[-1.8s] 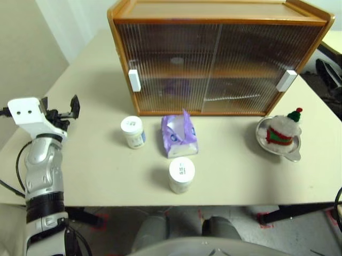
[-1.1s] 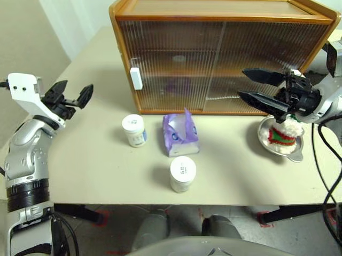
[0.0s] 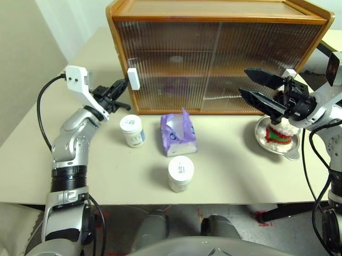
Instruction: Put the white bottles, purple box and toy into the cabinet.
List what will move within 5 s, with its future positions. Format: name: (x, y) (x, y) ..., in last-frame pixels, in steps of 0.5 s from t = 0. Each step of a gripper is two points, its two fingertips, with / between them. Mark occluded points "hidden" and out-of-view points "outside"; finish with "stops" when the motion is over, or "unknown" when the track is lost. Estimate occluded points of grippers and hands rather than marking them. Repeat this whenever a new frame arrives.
ribbed glass sliding door: (170, 65) (182, 64) (200, 64) (219, 63) (226, 62) (227, 62) (239, 63) (252, 64) (253, 64) (252, 64) (247, 64)
white bottle with blue label: (133, 131) (133, 131) (131, 132) (127, 134) hidden (120, 136) (127, 133) (135, 130) (135, 130) (134, 130) (131, 131)
white bottle with pale label: (181, 174) (181, 174) (179, 173) (176, 172) (173, 173) (172, 173) (176, 173) (182, 173) (182, 173) (181, 173) (179, 173)
purple tissue pack: (179, 134) (179, 134) (177, 134) (173, 134) (169, 134) (168, 134) (174, 134) (181, 133) (181, 133) (180, 133) (178, 134)
left gripper: (125, 79)/(128, 80) (139, 75)/(142, 77) (156, 74)/(158, 76) (174, 74)/(176, 76) (182, 72)/(184, 75) (160, 67)/(170, 75) (127, 86)/(141, 99) (113, 114)/(127, 130) (122, 123)/(136, 139) (127, 123)/(139, 139) (127, 126)/(140, 138)
right gripper: (238, 89)/(244, 70) (238, 87)/(244, 68) (238, 87)/(245, 67) (240, 88)/(248, 68) (243, 90)/(252, 70) (240, 88)/(248, 69) (233, 85)/(238, 67) (229, 83)/(233, 65) (230, 81)/(234, 63) (232, 81)/(236, 62) (235, 80)/(240, 60)

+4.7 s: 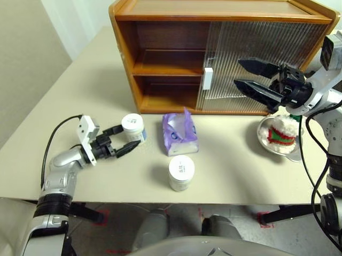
ribbed glass sliding door: (252, 64) (244, 63) (248, 63) (244, 63) (240, 63) (237, 63) (235, 62) (231, 61) (228, 61) stops
white bottle with blue label: (134, 130) (129, 131) (134, 123) (151, 99) (155, 96) (155, 95) (155, 92) stops
white bottle with pale label: (181, 173) (178, 173) (180, 173) (179, 173) (177, 172) (177, 171) (176, 171) (174, 171) stops
purple tissue pack: (180, 133) (176, 134) (178, 133) (177, 133) (174, 133) (173, 133) (172, 133) (170, 133) stops
left gripper: (129, 124)/(141, 140) (126, 127)/(140, 137) (130, 119)/(145, 129) (147, 97)/(163, 103) (150, 94)/(165, 99) (149, 93)/(164, 97) (148, 91)/(163, 94) (149, 90)/(164, 93) (143, 90)/(167, 94) (137, 91)/(162, 93) (131, 100)/(159, 101)
right gripper: (234, 81)/(238, 61) (237, 80)/(242, 60) (236, 79)/(241, 60) (234, 80)/(239, 60) (234, 80)/(240, 61) (235, 81)/(241, 61) (235, 81)/(242, 61) (237, 81)/(245, 61) (240, 78)/(248, 58) (240, 78)/(247, 57) (238, 78)/(245, 58)

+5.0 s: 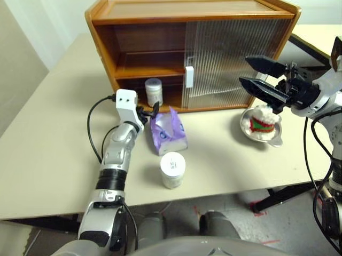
white bottle with blue label: (154, 92) (154, 92) (156, 92) (162, 91) (170, 90) (170, 90) (170, 90) (170, 90) (172, 90) stops
left gripper: (131, 100)/(159, 101) (137, 97)/(142, 97) (141, 89)/(145, 90) (149, 89)/(153, 90) (158, 90)/(162, 90) (158, 87)/(161, 87) (142, 85)/(148, 86) (146, 85)/(162, 99) (141, 137)/(143, 165) (158, 157)/(155, 189) (163, 158)/(161, 190)
right gripper: (238, 78)/(245, 58) (238, 78)/(244, 58) (238, 77)/(244, 57) (237, 77)/(245, 56) (239, 76)/(246, 55) (240, 79)/(248, 58) (238, 75)/(245, 55) (236, 75)/(242, 55) (236, 73)/(242, 53) (237, 69)/(243, 49) (239, 69)/(245, 48)

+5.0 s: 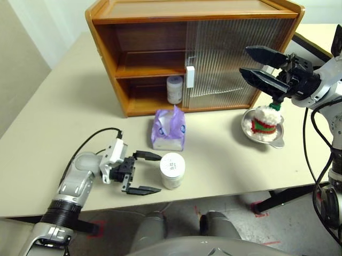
white bottle with pale label: (172, 171) (172, 171) (170, 170) (168, 164) (145, 112) (139, 103) (141, 102) (143, 97) (145, 93) (146, 92) (148, 91)
left gripper: (163, 158)/(161, 190) (168, 157)/(167, 189) (169, 159)/(170, 186) (167, 155)/(170, 179) (142, 111)/(155, 124) (134, 103)/(150, 109) (135, 101)/(152, 104) (136, 96)/(153, 98) (137, 92)/(154, 95) (136, 91)/(156, 93) (137, 91)/(160, 95)

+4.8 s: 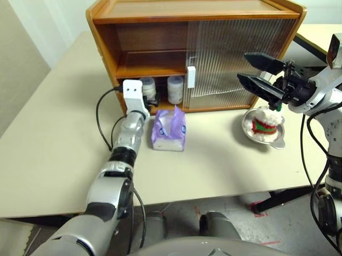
purple tissue pack: (169, 129) (169, 129) (169, 129) (169, 129) (166, 129) (168, 127) (167, 108) (159, 75) (152, 54) (147, 49) (141, 50)
left gripper: (134, 91)/(159, 93) (141, 92)/(162, 98) (153, 118)/(159, 141) (160, 126)/(165, 149) (162, 132)/(164, 146) (163, 133)/(164, 138) (160, 117)/(161, 119) (152, 85)/(153, 87) (150, 60)/(153, 62) (150, 51)/(154, 51) (146, 52)/(157, 53)

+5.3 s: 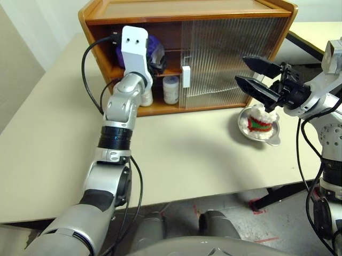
ribbed glass sliding door: (224, 60) (225, 60) (226, 60) (224, 60) (224, 60) (224, 60) (224, 60) (224, 60) (224, 60) (215, 61) (190, 63)
left gripper: (143, 51)/(165, 54) (136, 42)/(164, 43) (146, 54)/(151, 55) (145, 55)/(150, 56) (150, 56)/(155, 57) (155, 53)/(159, 54) (177, 57)/(181, 59) (215, 82)/(218, 84) (203, 77)/(206, 78) (184, 73)/(188, 74) (161, 72)/(164, 73)

